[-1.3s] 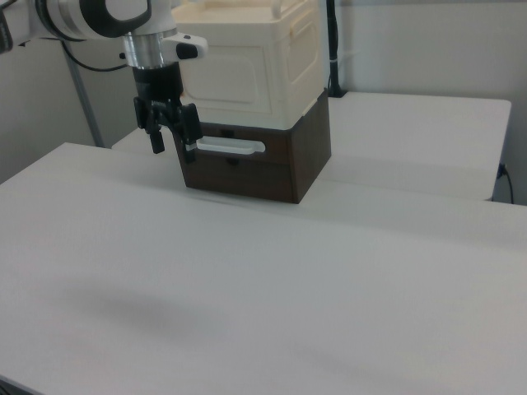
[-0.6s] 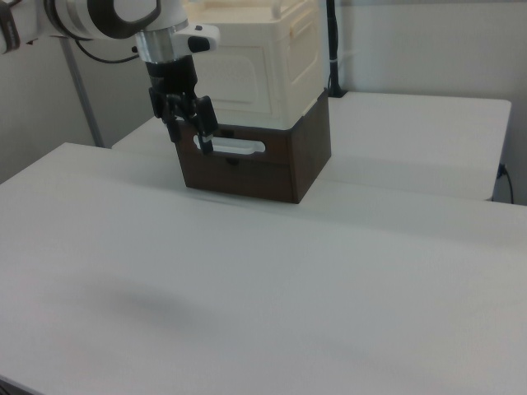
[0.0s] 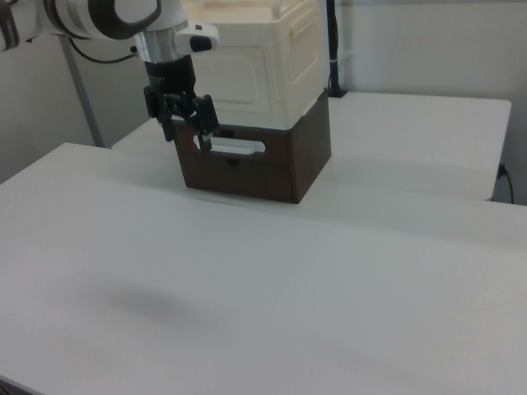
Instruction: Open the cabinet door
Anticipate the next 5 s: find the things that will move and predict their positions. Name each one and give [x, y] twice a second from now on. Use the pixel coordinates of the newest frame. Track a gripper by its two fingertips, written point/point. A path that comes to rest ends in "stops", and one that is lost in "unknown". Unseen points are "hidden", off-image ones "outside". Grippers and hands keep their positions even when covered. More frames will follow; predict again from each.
gripper: [206, 150]/[174, 140] [178, 131]/[147, 124] [167, 90]/[142, 84] [180, 80]/[159, 77] [184, 78]/[169, 76] [183, 76]/[169, 75] [182, 73]/[169, 74] [177, 73]/[165, 74] [183, 68]/[171, 69] [178, 69]/[172, 70] [177, 70]/[172, 70]

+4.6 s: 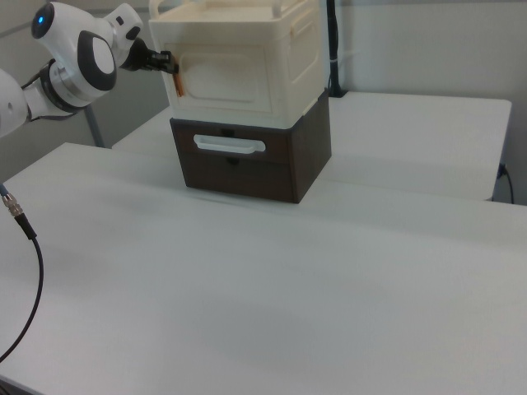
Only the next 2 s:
cream cabinet door with orange handle: [219, 78] [218, 79] [218, 87] [219, 97] [249, 104]
gripper: [177, 69]/[173, 70] [175, 71]/[171, 71] [164, 78]/[160, 78] [171, 112]/[157, 108] [171, 146]/[138, 136]

